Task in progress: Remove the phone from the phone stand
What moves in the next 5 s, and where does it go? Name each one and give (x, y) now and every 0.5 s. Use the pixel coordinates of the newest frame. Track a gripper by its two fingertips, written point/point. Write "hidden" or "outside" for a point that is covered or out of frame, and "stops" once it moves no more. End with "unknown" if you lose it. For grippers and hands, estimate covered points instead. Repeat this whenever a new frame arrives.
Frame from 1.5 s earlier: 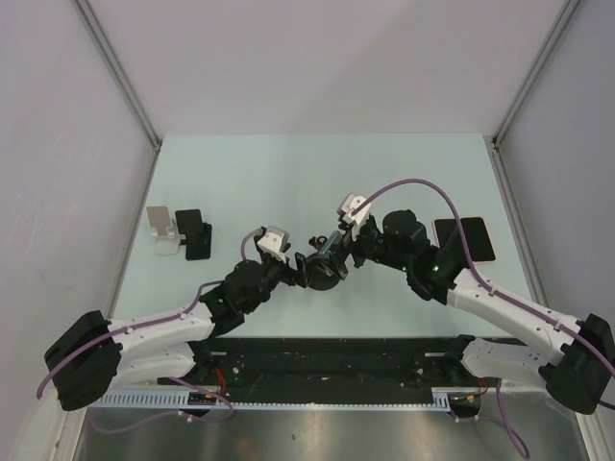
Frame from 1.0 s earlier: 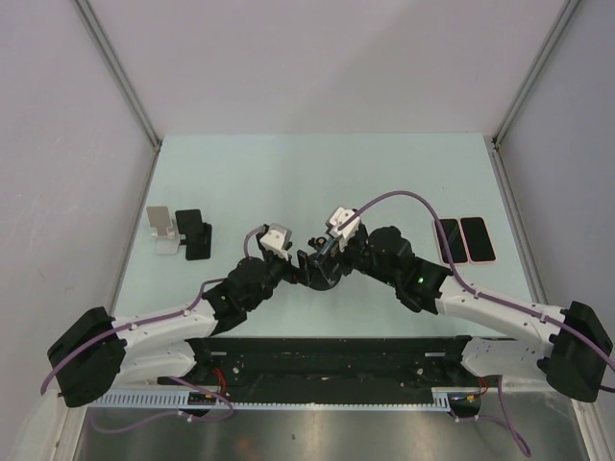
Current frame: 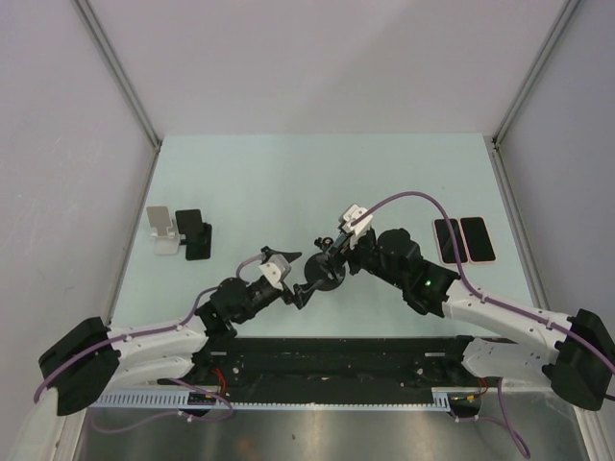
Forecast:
black phone with clear case: (333, 256) (337, 258) (340, 261) (345, 266) (338, 263) (335, 264) (335, 264) (335, 264) (339, 267) (344, 265) (348, 255)
black round-base phone stand: (325, 265) (325, 266) (326, 266) (326, 272) (331, 274) (331, 274) (331, 274) (331, 274) (328, 278) (330, 275) (337, 263)
robot's left gripper: (302, 253)/(323, 278) (323, 253)/(335, 269) (331, 264)/(334, 270) (331, 268)/(335, 275) (329, 266)/(333, 272) (328, 265)/(333, 271) (327, 264)/(332, 269) (328, 265)/(332, 270) (326, 271)/(330, 277) (322, 275)/(324, 280) (317, 269)/(327, 287)
robot's right gripper: (319, 256)/(339, 233) (318, 257)/(338, 236) (325, 258)/(346, 237) (329, 262)/(344, 240) (325, 255)/(355, 233) (318, 253)/(350, 236) (318, 256)/(348, 241) (321, 256)/(345, 241) (325, 263)/(344, 244) (331, 259)/(348, 239) (332, 253)/(351, 233)

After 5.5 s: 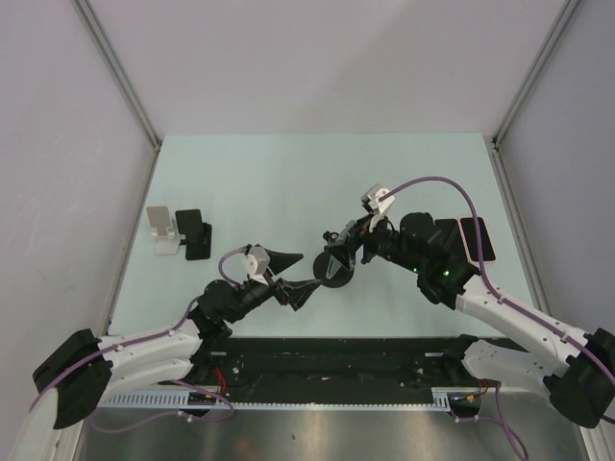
black phone with clear case: (341, 250) (342, 239) (395, 223) (414, 238) (413, 247) (413, 244) (412, 243) (410, 243) (414, 243) (421, 243) (421, 243)
robot's left gripper: (303, 255)/(321, 278) (289, 246)/(311, 267) (266, 233)/(295, 250) (230, 231)/(264, 245) (226, 239)/(260, 251) stops
robot's right gripper: (326, 245)/(345, 226) (329, 232)/(348, 212) (385, 204)/(413, 194) (401, 219)/(429, 215) (399, 232)/(425, 228) (398, 232)/(423, 227) (396, 232)/(421, 227) (393, 231)/(421, 226) (399, 240)/(423, 237) (409, 239)/(434, 237) (408, 238)/(434, 236)

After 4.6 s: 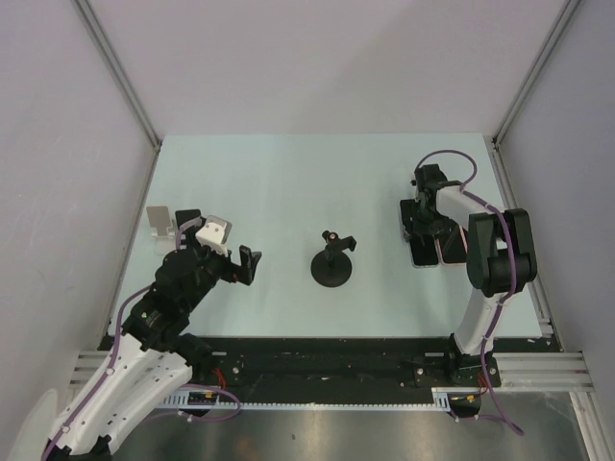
black round-base phone stand: (332, 260) (332, 260) (332, 260) (332, 260) (332, 260) (326, 258) (294, 246) (243, 227) (232, 226) stops
robot's left gripper: (227, 239)/(260, 252) (228, 239)/(260, 252) (242, 237)/(273, 250) (287, 234)/(323, 242) (307, 242)/(341, 247) (321, 247)/(330, 249) (274, 225)/(275, 226) (224, 215)/(225, 215) (211, 212)/(212, 212) (199, 205)/(219, 208) (167, 196)/(206, 195)
robot's right gripper: (411, 239)/(435, 237) (404, 233)/(433, 230) (399, 209)/(433, 205) (442, 211)/(482, 212) (449, 229)/(490, 233) (451, 229)/(491, 234) (450, 230)/(491, 234) (451, 231)/(492, 235) (448, 232)/(488, 234) (445, 233)/(485, 234) (452, 231)/(493, 234)

